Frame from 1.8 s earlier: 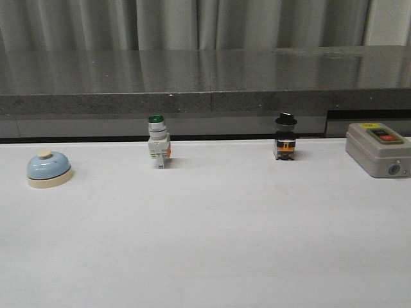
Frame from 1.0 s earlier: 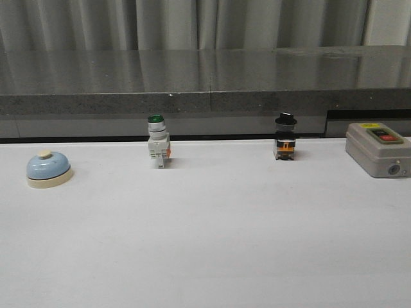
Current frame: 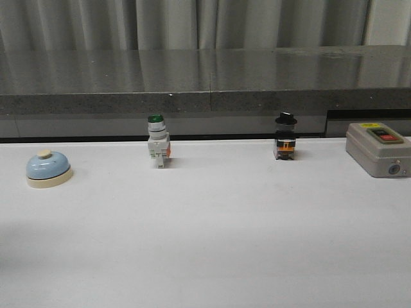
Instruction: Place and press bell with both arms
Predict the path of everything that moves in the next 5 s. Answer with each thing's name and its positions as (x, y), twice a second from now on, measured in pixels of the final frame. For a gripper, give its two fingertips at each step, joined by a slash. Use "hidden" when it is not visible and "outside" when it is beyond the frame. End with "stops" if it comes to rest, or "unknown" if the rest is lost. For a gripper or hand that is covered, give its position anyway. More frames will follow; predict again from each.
blue bell with cream base: (49, 169) (49, 169) (49, 169) (49, 169) (49, 169) (48, 155) (101, 124) (181, 147) (189, 175) (197, 203) (199, 209)
robot's left gripper: outside outside outside/(46, 92) (27, 151)/(70, 151) (32, 177)/(73, 178) (39, 168)/(67, 169) (84, 118)/(113, 121) (181, 164)/(210, 173) (190, 210)/(218, 224) (185, 209)/(225, 228) (186, 166)/(229, 180)

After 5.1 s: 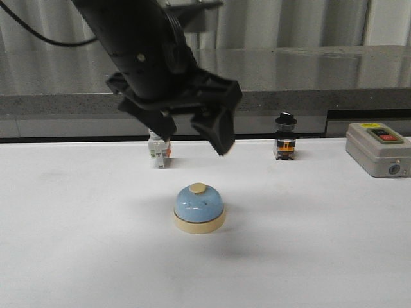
robot's left gripper: (179, 138)/(222, 149) (22, 67)/(70, 64) outside outside stops

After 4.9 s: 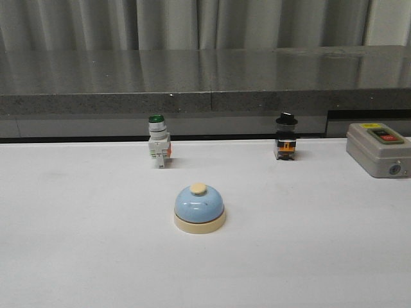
robot's right gripper: outside outside outside (258, 145)/(258, 145) (198, 172)/(198, 172) (196, 183)/(196, 183) (244, 76)/(244, 76) outside outside stops

